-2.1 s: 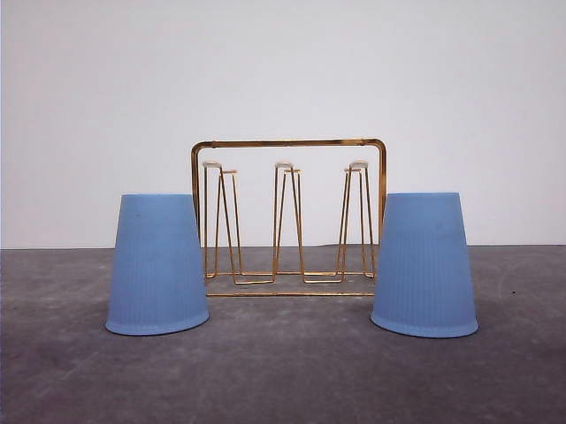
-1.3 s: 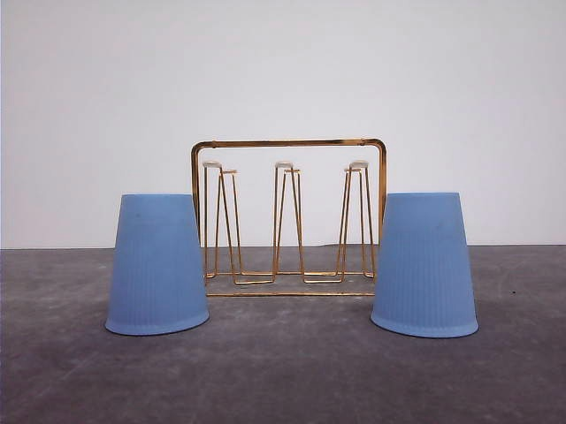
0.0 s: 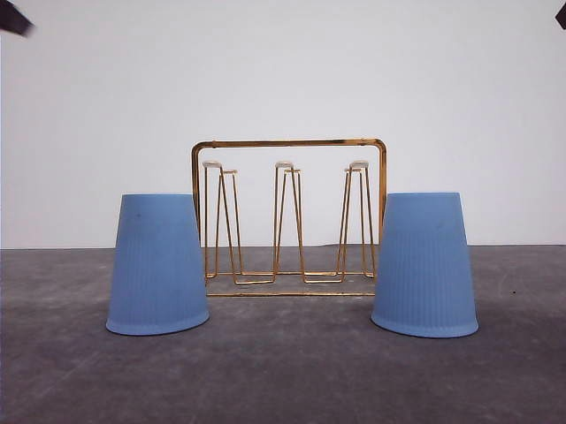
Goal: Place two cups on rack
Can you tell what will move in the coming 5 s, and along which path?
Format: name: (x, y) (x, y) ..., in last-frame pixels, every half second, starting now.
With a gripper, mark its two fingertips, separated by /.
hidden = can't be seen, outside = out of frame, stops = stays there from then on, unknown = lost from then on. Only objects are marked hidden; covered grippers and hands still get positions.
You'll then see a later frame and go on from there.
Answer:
blue ribbed cup: (157, 264) (157, 264) (161, 256) (167, 140) (193, 87) (208, 193) (210, 209) stops
blue ribbed cup: (424, 265) (424, 265) (424, 265) (424, 265) (424, 265) (424, 265) (424, 265) (424, 265) (424, 265) (425, 264) (426, 194)
robot's left gripper: outside (161, 157)/(199, 142) (173, 257)/(199, 253) (174, 149)/(198, 139) (197, 71)/(222, 62) (209, 194)/(247, 189) (175, 177)/(220, 165) (129, 126)/(169, 103) (33, 131)/(81, 97) stops
robot's right gripper: outside outside outside outside outside outside outside (558, 21)/outside (440, 118)/(483, 142) (387, 259)/(426, 269) (393, 177)/(421, 192)

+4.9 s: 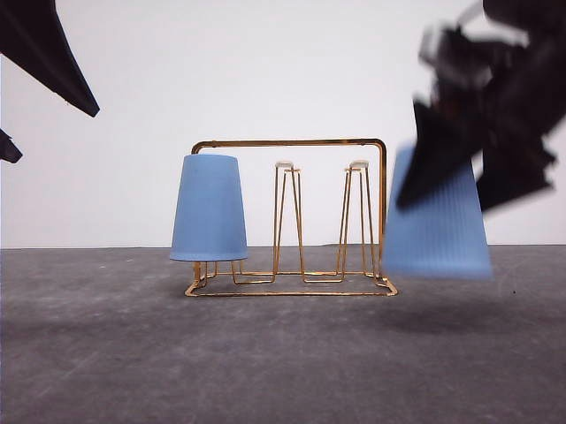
blue ribbed cup: (435, 213) (389, 119) (357, 175) (357, 209) (363, 208) stops
robot's left gripper: (35, 131)/(83, 97) (35, 131)/(83, 97) (35, 131)/(83, 97) (32, 134)/(81, 99) (30, 135)/(79, 101) (27, 135)/(77, 103) (61, 108)/(61, 108) (53, 92)/(53, 92) outside outside outside
robot's right gripper: (400, 229)/(428, 241) (350, 46)/(374, 59) (326, 175)/(351, 181) (328, 200)/(373, 213) (415, 86)/(458, 113) (493, 105)/(540, 139) (520, 123)/(523, 126) (520, 123)/(523, 125) (520, 123)/(523, 125) (518, 119)/(521, 121) (518, 119)/(521, 121)

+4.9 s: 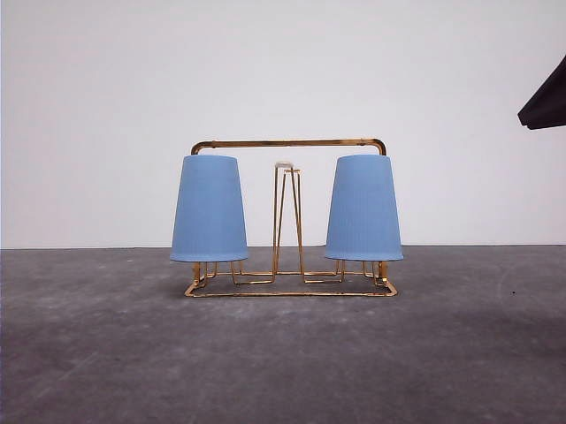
robot's right gripper: (518, 119)/(521, 121) outside outside stops

